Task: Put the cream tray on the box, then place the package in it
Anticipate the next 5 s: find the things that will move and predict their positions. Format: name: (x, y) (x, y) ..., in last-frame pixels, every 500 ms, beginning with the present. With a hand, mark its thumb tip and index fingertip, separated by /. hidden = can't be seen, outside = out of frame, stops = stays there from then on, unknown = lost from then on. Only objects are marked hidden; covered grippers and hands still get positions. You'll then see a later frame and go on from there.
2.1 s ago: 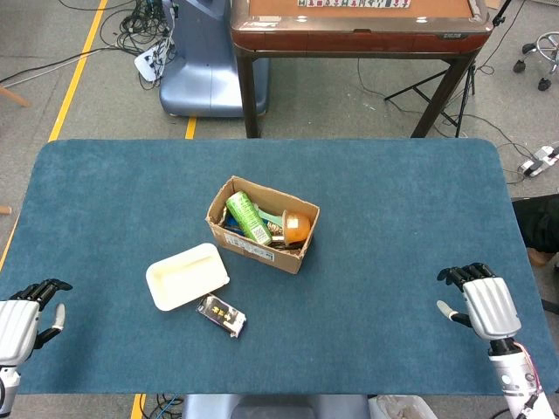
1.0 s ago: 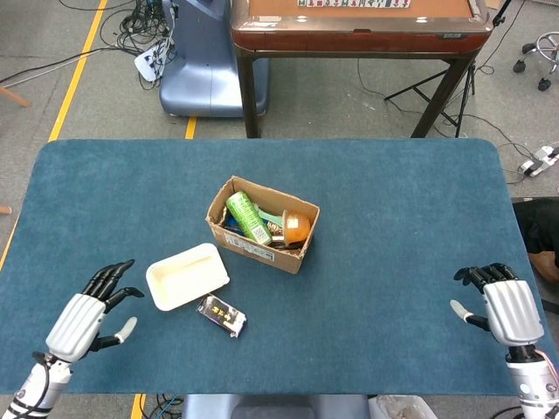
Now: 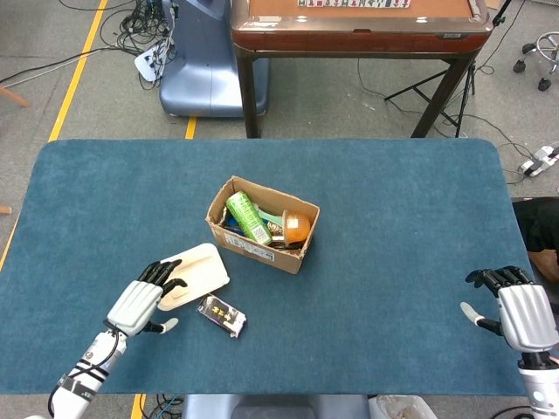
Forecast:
cream tray: (187, 277) (187, 277) (187, 277) (186, 276) (190, 282) (160, 276) (137, 259) (153, 241) (200, 229) (239, 221) (257, 216)
left robot hand: (176, 319)/(186, 285) (177, 317)/(185, 287) (175, 314)/(179, 292) (174, 306)/(175, 297) (167, 303)/(167, 296) (134, 297)/(134, 291) (110, 284)/(110, 278) (123, 266)/(123, 260) (169, 250)/(169, 244) (208, 238)/(209, 231) (230, 232)/(230, 225)

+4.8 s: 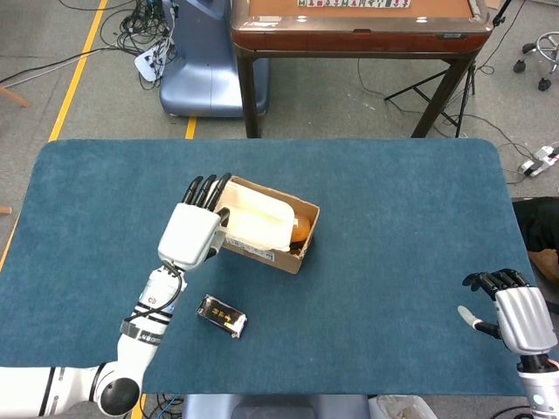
cream tray: (252, 216) (264, 216) stops
left robot hand: (224, 232)/(224, 225) (238, 230)/(239, 223) (243, 242)/(259, 186) (218, 259)/(233, 205) (187, 292)/(202, 254) (175, 321)/(194, 288) (184, 336)/(206, 305) (202, 338)/(225, 309) (211, 333)/(236, 304) (214, 329)/(237, 303) (214, 326)/(230, 307)
right robot hand: (459, 307)/(463, 284) (459, 306)/(464, 283) (460, 306)/(465, 283) (462, 307)/(467, 283) (468, 306)/(475, 283) (477, 304)/(484, 281) (496, 302)/(507, 278) (508, 302)/(521, 278) (513, 303)/(528, 279) stops

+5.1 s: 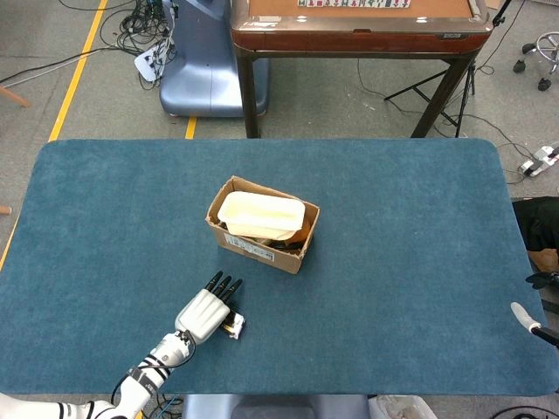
small black package: (220, 317) (202, 304) (177, 282) (178, 255) (214, 237) (243, 226) (264, 224) (274, 232) (280, 234) (277, 223) (283, 216)
left robot hand: (214, 326)/(229, 308) (197, 313)/(213, 290) (171, 292)/(183, 265) (172, 268)/(183, 237) (207, 250)/(218, 218) (236, 239)/(249, 206) (258, 235)/(272, 204) (268, 243)/(283, 213) (274, 245)/(290, 215) (272, 235)/(286, 203) (262, 232)/(279, 187)
right robot hand: (512, 304)/(526, 279) (510, 303)/(523, 279) (506, 303)/(519, 279) (503, 303)/(515, 279) (502, 303)/(513, 278) stops

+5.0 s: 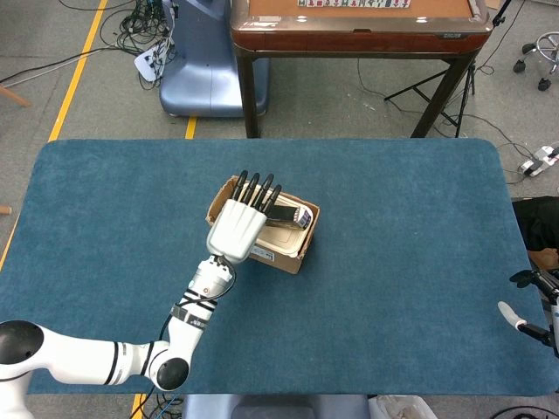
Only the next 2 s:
left robot hand: (262, 232)/(279, 187) (217, 248)/(234, 204) (158, 271)/(169, 223) (117, 298)/(122, 253) (103, 312)/(107, 273)

